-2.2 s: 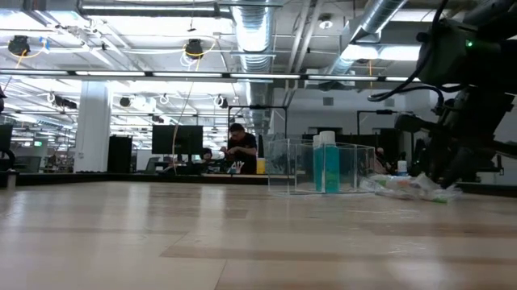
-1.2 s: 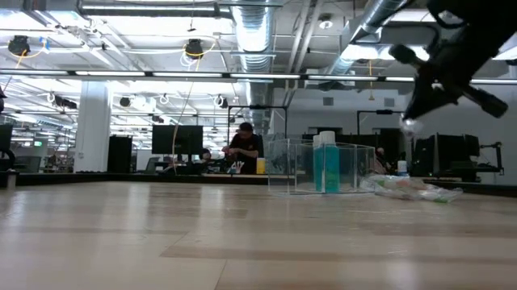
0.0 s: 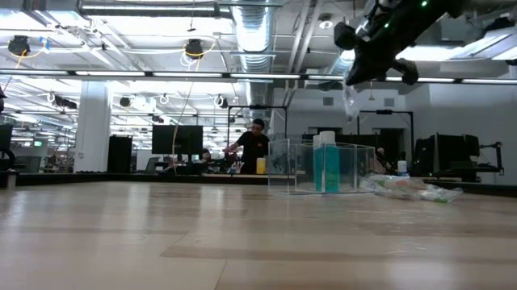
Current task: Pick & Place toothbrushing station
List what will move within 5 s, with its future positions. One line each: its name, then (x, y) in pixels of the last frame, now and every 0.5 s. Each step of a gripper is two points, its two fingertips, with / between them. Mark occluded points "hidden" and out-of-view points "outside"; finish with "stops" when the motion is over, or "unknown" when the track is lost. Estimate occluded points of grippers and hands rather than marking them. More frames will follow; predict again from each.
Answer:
wrapped gray toothbrush: (351, 98) (340, 114) (340, 121) (342, 130) (338, 136) (335, 143) (333, 147) stops
robot's left gripper: outside outside outside outside outside outside outside outside (245, 10)/outside (243, 26)/(246, 15) (243, 27)/(245, 16)
robot's right gripper: (347, 84)/(347, 84) (335, 102)/(335, 102) (334, 110)/(334, 110) (341, 116)/(341, 116) (347, 118)/(347, 118) (327, 91)/(344, 107) outside/(342, 14) (360, 65)/(370, 78) (426, 132)/(447, 141) (421, 159)/(451, 169) (414, 177)/(438, 187)

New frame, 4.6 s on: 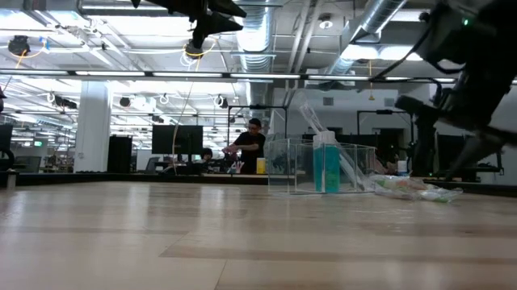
wrapped orange toothbrush: (399, 183) (399, 183) (399, 183) (398, 183) (400, 182) (405, 174) (420, 147) (400, 107) (401, 94) (391, 90) (361, 86)
wrapped pale green toothbrush: (394, 190) (394, 190) (394, 190) (393, 190) (393, 189) (394, 184) (404, 167) (390, 133) (393, 163) (400, 179) (400, 179)
robot's right gripper: (415, 167)/(443, 179) (414, 177)/(437, 187) (413, 178)/(432, 186) (405, 184)/(420, 193) (413, 189)/(414, 190) (403, 175)/(403, 175) (398, 140)/(398, 140) (390, 99)/(390, 99) (397, 90)/(397, 90) (383, 79)/(383, 79) (354, 78)/(354, 78)

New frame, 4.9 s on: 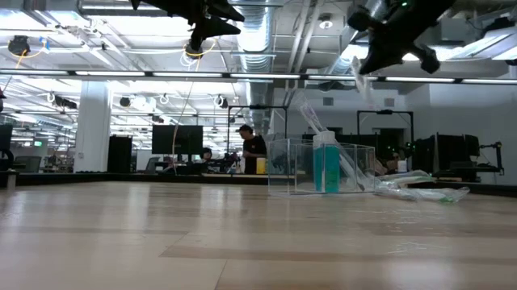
wrapped orange toothbrush: (364, 82) (351, 103) (338, 123) (342, 130) (352, 134) stops
robot's left gripper: (241, 31)/(244, 21) (240, 31)/(243, 21) (235, 38)/(239, 29) (233, 40)/(237, 31) (233, 40)/(237, 31) (233, 40)/(237, 32) (225, 58)/(229, 52) (204, 69)/(210, 69) (211, 88)/(219, 87) (230, 76)/(238, 72) (237, 74)/(244, 69)
robot's right gripper: (360, 73)/(360, 73) (337, 105)/(337, 105) (330, 114)/(330, 114) (340, 117)/(340, 117) (354, 124)/(354, 124) (348, 112)/(365, 125) (355, 22)/(369, 45) outside (395, 5)/(401, 22) (404, 63)/(416, 74) (366, 113)/(381, 121)

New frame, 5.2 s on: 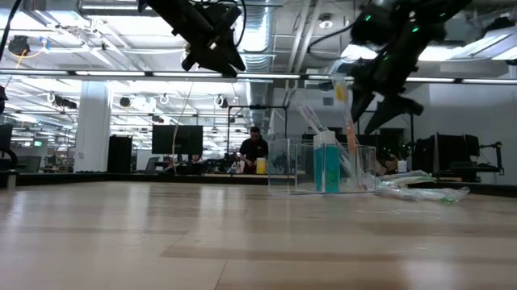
robot's left gripper: (237, 74)/(244, 69) (237, 78)/(243, 73) (233, 89)/(239, 85) stops
robot's right gripper: (350, 126)/(364, 133) (351, 155)/(367, 159) (350, 161)/(364, 165) (348, 184)/(364, 187) (348, 159)/(363, 164) (357, 190)/(371, 193) (365, 191)/(367, 191) (355, 173)/(355, 173) (346, 164)/(359, 169) (343, 164)/(357, 169) (346, 186)/(359, 190)

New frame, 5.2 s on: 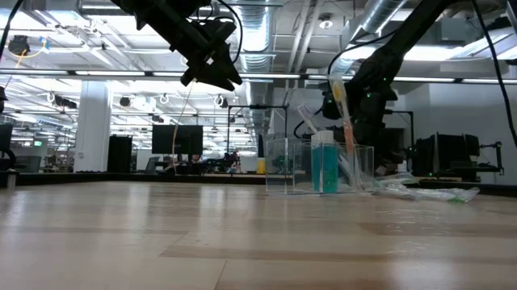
wrapped pale green toothbrush: (390, 180) (387, 180) (371, 167) (346, 127) (350, 118) (346, 118) (341, 127) (341, 132) (345, 134) (348, 135) (349, 136)
robot's right gripper: (348, 186)/(356, 189) (344, 185)/(349, 186) (332, 168)/(332, 168) (315, 73)/(315, 73) (343, 78)/(343, 78) (341, 103)/(341, 103) (330, 112)/(330, 112) (338, 120)/(338, 120) (348, 124)/(348, 124) (339, 113)/(351, 131) (346, 76)/(359, 100)

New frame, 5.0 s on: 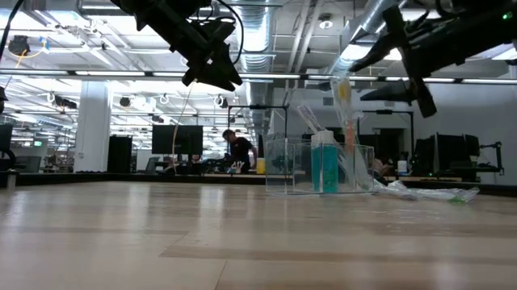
wrapped white toothbrush: (390, 189) (390, 189) (390, 189) (390, 189) (390, 189) (390, 189) (389, 189) (383, 181) (364, 151) (329, 84) (298, 39)
robot's left gripper: (235, 89)/(241, 84) (246, 97)/(252, 89) (276, 98)/(281, 90) (272, 100)/(278, 92) (254, 94)/(259, 87) (250, 97)/(254, 91) (248, 98)/(253, 92) (248, 99)/(252, 93) (249, 97)/(254, 90) (267, 56)/(268, 45) (264, 7)/outside
robot's right gripper: (347, 74)/(359, 97) (363, 56)/(371, 78) (388, 71)/(400, 84) (403, 129)/(424, 138) (384, 169)/(403, 176) (389, 185)/(406, 190) (398, 186)/(408, 188) (390, 184)/(390, 184) (357, 147)/(357, 147) (323, 76)/(323, 76) (292, 28)/(292, 28)

